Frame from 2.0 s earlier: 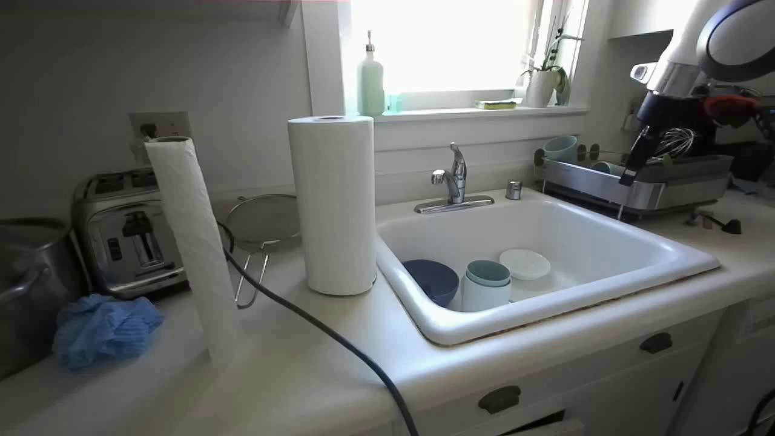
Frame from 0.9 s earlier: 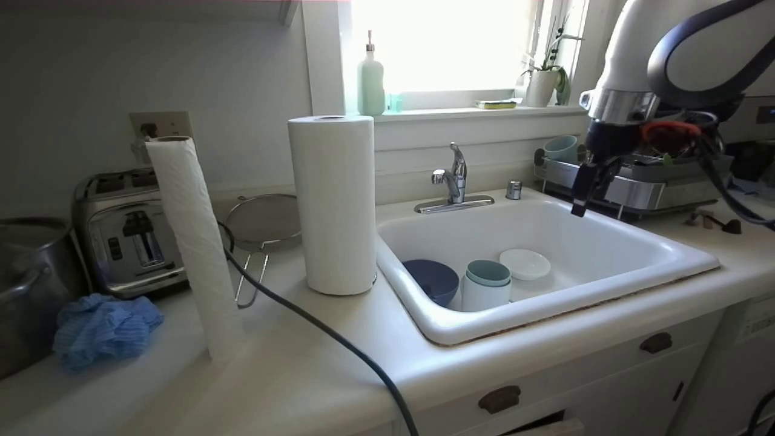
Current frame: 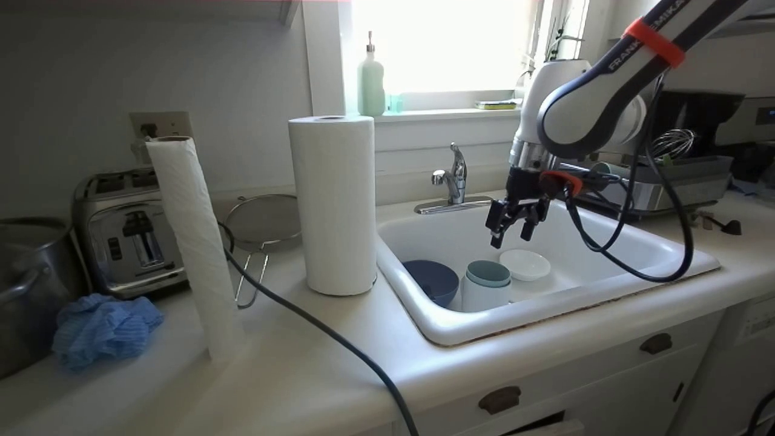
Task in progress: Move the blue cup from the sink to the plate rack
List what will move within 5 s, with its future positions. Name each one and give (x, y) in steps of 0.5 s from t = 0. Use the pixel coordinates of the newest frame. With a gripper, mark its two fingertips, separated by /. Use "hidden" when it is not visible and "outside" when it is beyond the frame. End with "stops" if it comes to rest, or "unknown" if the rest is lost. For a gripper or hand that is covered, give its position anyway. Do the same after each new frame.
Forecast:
light blue cup: (484, 296) (484, 296) (484, 296) (482, 294) (480, 293) (480, 285) (480, 258) (491, 214) (504, 165) (528, 129) (570, 115)
gripper: (525, 240)/(497, 247) (502, 259)/(487, 263) (501, 270)/(489, 274) (496, 271)/(495, 271) (495, 270)/(494, 271) (497, 264)/(496, 264) (494, 235)/(493, 235) (503, 194)/(502, 194) (519, 155)/(517, 155) (548, 94)/(547, 94) (595, 63)/(593, 63)

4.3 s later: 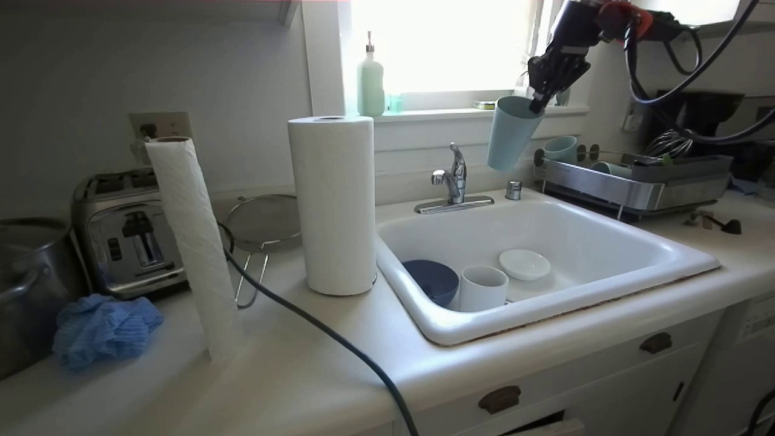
light blue cup: (513, 133) (556, 120) (598, 106) (633, 97) (636, 106) (638, 114) (637, 123) (624, 136) (612, 149) (602, 159) (598, 163)
gripper: (536, 111)/(535, 111) (578, 71)/(577, 72) (621, 62)/(619, 62) (658, 79)/(656, 80) (658, 80)/(656, 81) (659, 81)/(657, 82) (650, 107)/(648, 107) (629, 125)/(627, 126) (615, 137)/(613, 137) (615, 142)/(612, 143) (624, 140)/(602, 149)

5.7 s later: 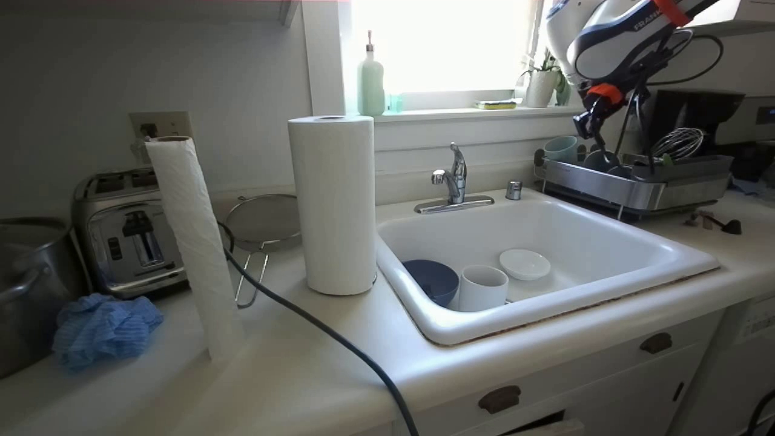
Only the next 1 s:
gripper: (639, 119)/(603, 142) (655, 113)/(619, 135) (676, 97)/(643, 111)

